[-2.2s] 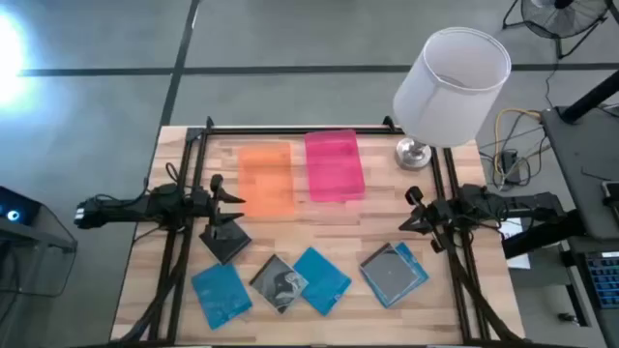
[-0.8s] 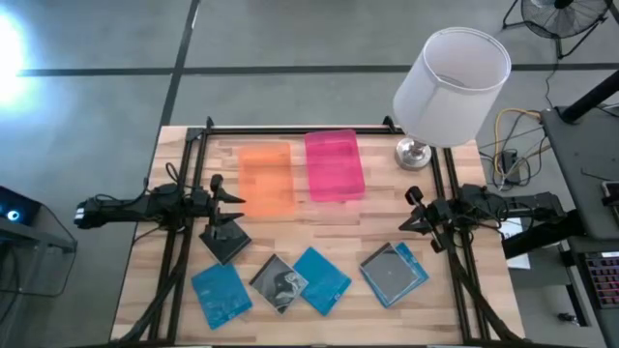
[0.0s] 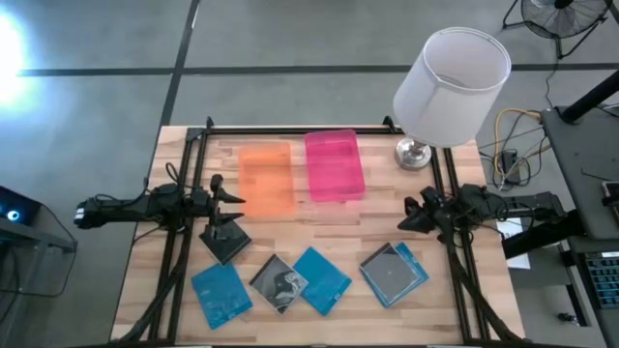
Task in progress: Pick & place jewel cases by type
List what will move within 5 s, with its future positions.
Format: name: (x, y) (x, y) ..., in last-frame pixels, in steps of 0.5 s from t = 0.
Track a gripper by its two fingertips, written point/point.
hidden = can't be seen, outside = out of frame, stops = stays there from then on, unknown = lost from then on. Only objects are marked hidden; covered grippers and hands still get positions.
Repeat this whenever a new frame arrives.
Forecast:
black CD jewel case: (389, 273) (389, 273) (389, 273) (389, 273) (389, 273) (389, 273) (389, 273) (388, 272) (384, 270) (380, 268) (368, 264)
robot's left gripper: (245, 204)/(244, 215) (245, 204)/(244, 215) (243, 188)/(245, 199) (239, 185)/(234, 184) (238, 175)/(234, 174) (251, 187)/(247, 187) (300, 213)/(301, 218) (311, 224)/(314, 230) (311, 224)/(314, 230) (312, 221)/(315, 227) (319, 222)/(323, 227)
robot's right gripper: (398, 227)/(398, 227) (394, 201)/(394, 201) (392, 200)/(392, 200) (375, 210)/(375, 210) (370, 223)/(371, 225) (390, 232)/(396, 228) (415, 256)/(422, 253) (422, 280)/(429, 276) (415, 290)/(422, 285) (403, 277)/(409, 274) (391, 264)/(397, 261)

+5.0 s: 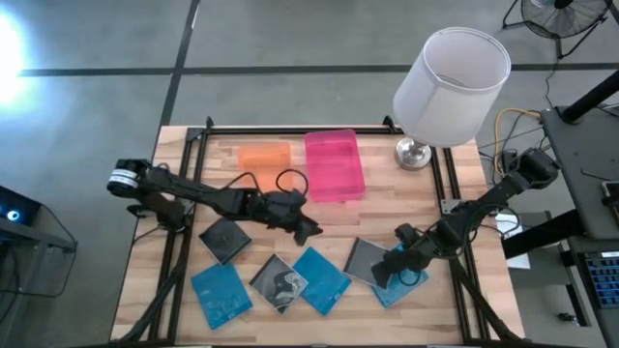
black CD jewel case: (368, 264) (368, 264) (370, 265) (372, 266) (373, 266) (369, 264) (365, 263) (355, 255) (324, 225) (263, 168) (262, 185)
robot's left gripper: (319, 222)/(323, 227) (342, 246)/(347, 249) (346, 251)/(352, 254) (359, 250)/(364, 253) (351, 251)/(357, 253) (361, 250)/(366, 253) (359, 252)/(363, 254) (358, 248)/(358, 248) (323, 217)/(323, 217) (259, 163)/(259, 163) (257, 182)/(257, 182)
robot's right gripper: (391, 264)/(397, 261) (395, 268)/(401, 265) (395, 270)/(402, 266) (396, 269)/(402, 266) (393, 270)/(399, 267) (385, 266)/(390, 264) (384, 266)/(390, 263) (391, 259)/(396, 255) (397, 247)/(402, 244) stops

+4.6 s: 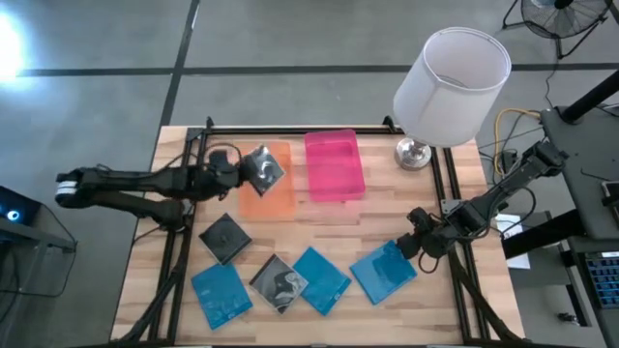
black CD jewel case: (260, 170) (262, 189) (272, 189) stops
robot's left gripper: (255, 165)/(255, 165) (257, 180)/(257, 180) (257, 179)/(262, 177) (225, 158)/(235, 159) (231, 209)/(238, 215) (248, 250)/(254, 255) (246, 295)/(251, 303) (260, 305)/(267, 309) (272, 308)/(279, 310) (271, 318)/(278, 322) (270, 305)/(278, 308)
robot's right gripper: (396, 246)/(401, 243) (396, 245)/(400, 242) (396, 245)/(400, 243) (396, 245)/(400, 243) (389, 245)/(393, 243) (368, 256)/(372, 253) (330, 255)/(333, 251) (313, 254)/(314, 247) (299, 267)/(301, 257) (292, 269)/(294, 259) (289, 271)/(290, 260)

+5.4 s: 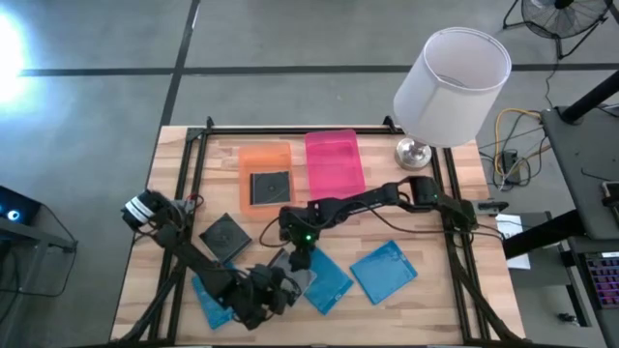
black CD jewel case: (289, 275) (290, 268) (284, 243) (276, 174) (270, 171) (266, 182) (263, 190) stops
robot's left gripper: (277, 295)/(285, 298) (280, 285)/(287, 288) (267, 279)/(274, 283) (258, 238)/(264, 242) (246, 217)/(251, 222) (246, 219)/(251, 224) (247, 235)/(253, 241) (255, 264)/(261, 267) (272, 277)/(277, 280) (288, 287)/(294, 291) (301, 289)/(307, 294)
robot's right gripper: (293, 274)/(295, 264) (293, 274)/(295, 269) (290, 242)/(290, 242) (280, 178)/(280, 178) (271, 174)/(271, 174) (266, 188)/(272, 187) (295, 199)/(302, 187) (327, 229)/(328, 217) (346, 246)/(352, 237) (341, 259)/(348, 252) (337, 267)/(344, 261)

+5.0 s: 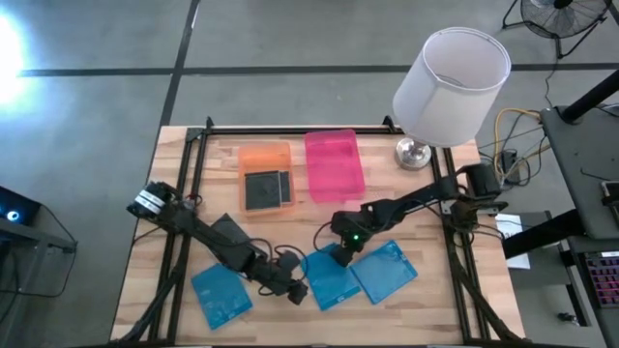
blue Blu-ray case: (330, 276) (328, 275) (326, 275) (329, 254) (338, 201) (337, 162) (330, 165) (333, 173) stops
robot's left gripper: (301, 289)/(307, 294) (305, 291)/(311, 295) (305, 285)/(312, 289) (290, 261)/(297, 267) (285, 235)/(291, 240) (285, 237)/(291, 242) (283, 236)/(290, 241) (281, 235)/(288, 240) (280, 234)/(287, 240) (285, 246)/(291, 252) (287, 255)/(292, 261)
robot's right gripper: (337, 267)/(344, 261) (332, 276)/(336, 269) (326, 274)/(330, 268) (327, 260)/(327, 260) (348, 183)/(348, 183) (335, 158)/(335, 158) (330, 169)/(331, 168) (334, 160)/(345, 156) (357, 195)/(365, 181) (395, 257)/(400, 242) (396, 265)/(405, 254)

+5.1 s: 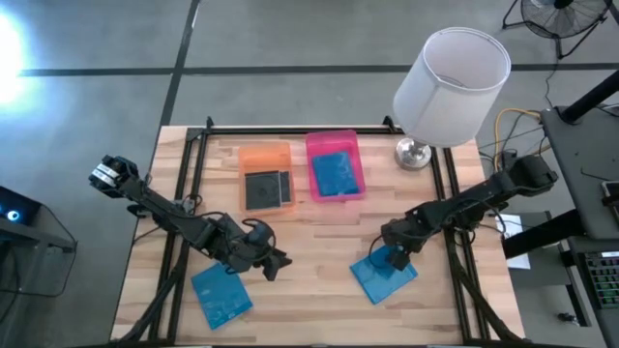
blue Blu-ray case: (383, 272) (360, 288) (354, 292) (354, 292) (354, 292) (351, 290) (349, 288) (346, 274) (338, 227) (331, 169) (335, 164)
robot's left gripper: (287, 255)/(292, 261) (293, 263)/(298, 268) (309, 271)/(314, 277) (316, 261)/(321, 267) (320, 272)/(325, 276) (325, 273)/(331, 278) (331, 280)/(336, 284) (342, 280)/(346, 284) (347, 239)/(347, 239) (321, 154)/(322, 154) (326, 164)/(333, 162)
robot's right gripper: (399, 265)/(408, 254) (363, 266)/(369, 258) (384, 282)/(395, 276) (368, 317)/(379, 313) (359, 314)/(370, 310) (358, 312)/(368, 306) (356, 307)/(365, 300) (354, 299)/(361, 291) (380, 266)/(389, 260) (377, 250)/(387, 245) (376, 247)/(385, 243)

